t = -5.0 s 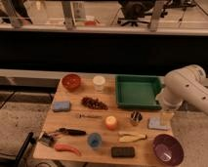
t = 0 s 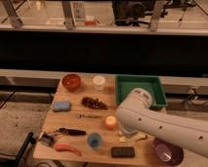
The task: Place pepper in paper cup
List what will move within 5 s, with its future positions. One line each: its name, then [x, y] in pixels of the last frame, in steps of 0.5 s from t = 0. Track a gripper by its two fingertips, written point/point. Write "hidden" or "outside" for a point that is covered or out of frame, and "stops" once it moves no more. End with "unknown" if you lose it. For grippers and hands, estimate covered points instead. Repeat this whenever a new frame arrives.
robot's right gripper: [130, 143]/[119, 122] [126, 148]/[113, 122] [119, 151]/[107, 124] [107, 157]/[95, 130] [88, 165]/[75, 138] outside/[58, 143] outside/[55, 142] outside/[50, 143] [61, 165]/[52, 141] [61, 165]/[53, 141] [58, 165]/[51, 141]

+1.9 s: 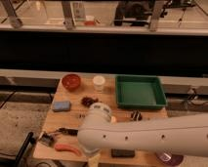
robot's right gripper: [93, 165]/[80, 137] outside/[59, 143] outside/[55, 142] outside/[51, 143] [61, 165]/[51, 141] [61, 165]/[53, 141] [58, 165]/[52, 141] [59, 163]/[54, 139] [62, 161]/[57, 139] [60, 153]/[58, 145] [61, 150]/[59, 143]

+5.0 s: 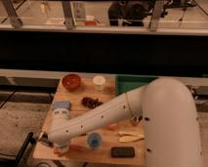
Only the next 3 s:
red chili pepper: [67, 148] [66, 140] [71, 133] [76, 125] [81, 118] [86, 111] [91, 104]
robot's right gripper: [61, 150]/[59, 143] [61, 142]/[59, 136] [60, 129]/[58, 122] [67, 112]/[67, 109] [74, 104]/[72, 96] [80, 100]/[79, 98] [85, 99]/[85, 97]

